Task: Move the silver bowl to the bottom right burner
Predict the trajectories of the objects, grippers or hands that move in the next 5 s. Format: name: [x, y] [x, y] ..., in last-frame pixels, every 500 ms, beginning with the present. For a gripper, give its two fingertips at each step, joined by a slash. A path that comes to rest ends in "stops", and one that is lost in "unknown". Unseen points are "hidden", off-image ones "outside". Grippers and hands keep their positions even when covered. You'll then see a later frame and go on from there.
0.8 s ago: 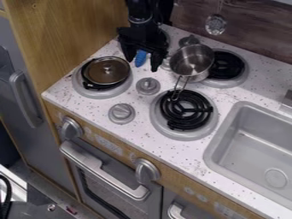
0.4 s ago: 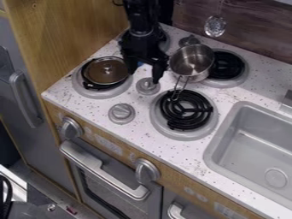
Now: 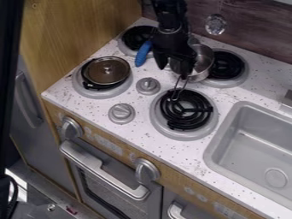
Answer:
silver pot with wire handle: [192, 64] [192, 64] [192, 64] [192, 64] [191, 66] [185, 65] [183, 79] [182, 93] [180, 101] [179, 107] [179, 107]
black robot gripper: [162, 69]/[184, 80] [180, 63]/[201, 73] [186, 68]/[207, 79] [193, 72]/[209, 82] [200, 75]/[207, 82] [195, 75]/[201, 81] [194, 90]/[200, 96] [194, 105]/[199, 112] [194, 115]/[200, 121] [191, 119]/[200, 127] [183, 113]/[201, 127]

